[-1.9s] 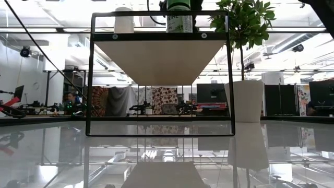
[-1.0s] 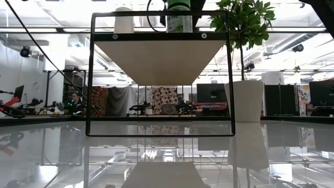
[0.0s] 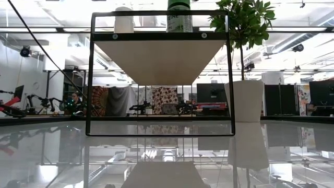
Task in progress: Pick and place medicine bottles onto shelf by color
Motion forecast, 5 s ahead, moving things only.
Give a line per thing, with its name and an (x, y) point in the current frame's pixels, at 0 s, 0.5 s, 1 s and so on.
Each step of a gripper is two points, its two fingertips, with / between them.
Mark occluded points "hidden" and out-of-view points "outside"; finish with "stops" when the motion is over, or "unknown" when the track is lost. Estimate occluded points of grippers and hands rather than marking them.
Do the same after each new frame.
robot's left gripper: outside outside outside outside outside outside outside outside outside outside (122, 33)/(120, 27)
robot's right gripper: outside/(188, 5) outside outside outside outside outside outside outside outside outside outside

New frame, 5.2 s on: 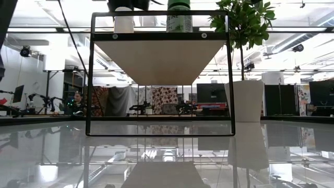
robot's left gripper: (125, 41)/(123, 36) (131, 51)/(128, 46) (135, 52)/(133, 47) (137, 53)/(134, 47) (137, 45)/(135, 38) outside outside outside outside outside outside
robot's right gripper: outside outside outside outside outside outside/(233, 1) (244, 5)/(235, 10) (251, 4)/(239, 10) outside outside outside

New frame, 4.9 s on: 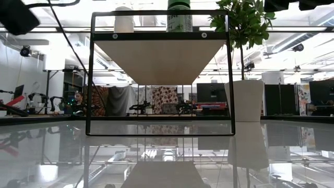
robot's left gripper: outside outside outside outside outside outside outside (143, 20)/(144, 15) (152, 37)/(150, 35) (152, 45)/(150, 44) (152, 47)/(149, 45)

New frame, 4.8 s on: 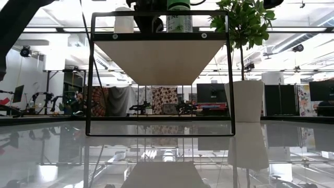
robot's left gripper: (151, 48)/(149, 45) (153, 48)/(150, 45) (153, 52)/(150, 49) (150, 24)/(146, 19) outside outside (59, 7)/(59, 7) (62, 16)/(62, 16) (64, 23)/(64, 23) (65, 30)/(65, 30) (66, 35)/(66, 35)
robot's right gripper: outside outside outside outside outside (277, 3)/(270, 5) (265, 25)/(262, 26) (264, 25)/(262, 26) (264, 59)/(261, 60) (259, 63)/(258, 64) (259, 64)/(257, 65)

